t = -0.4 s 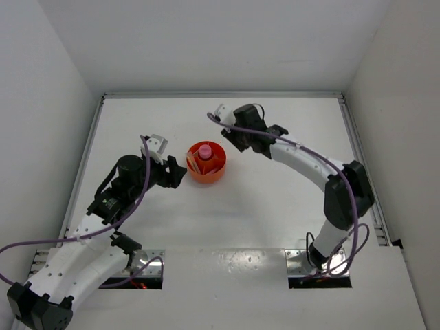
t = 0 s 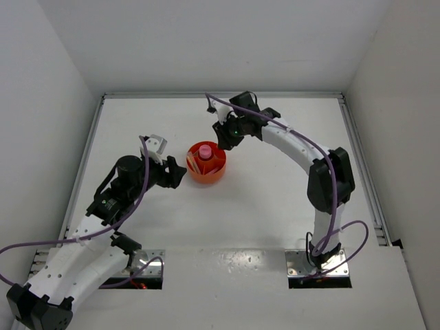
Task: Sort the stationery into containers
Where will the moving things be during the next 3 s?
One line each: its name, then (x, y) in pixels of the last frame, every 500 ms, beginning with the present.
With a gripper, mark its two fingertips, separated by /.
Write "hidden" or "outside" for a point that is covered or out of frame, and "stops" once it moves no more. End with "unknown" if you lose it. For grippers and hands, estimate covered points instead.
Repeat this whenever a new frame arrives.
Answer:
robot's right gripper: (221, 146)/(224, 142) (221, 155)/(224, 152) (220, 151)/(223, 148) (219, 149)/(223, 145) (217, 149)/(222, 143) (228, 145)/(240, 136) unknown

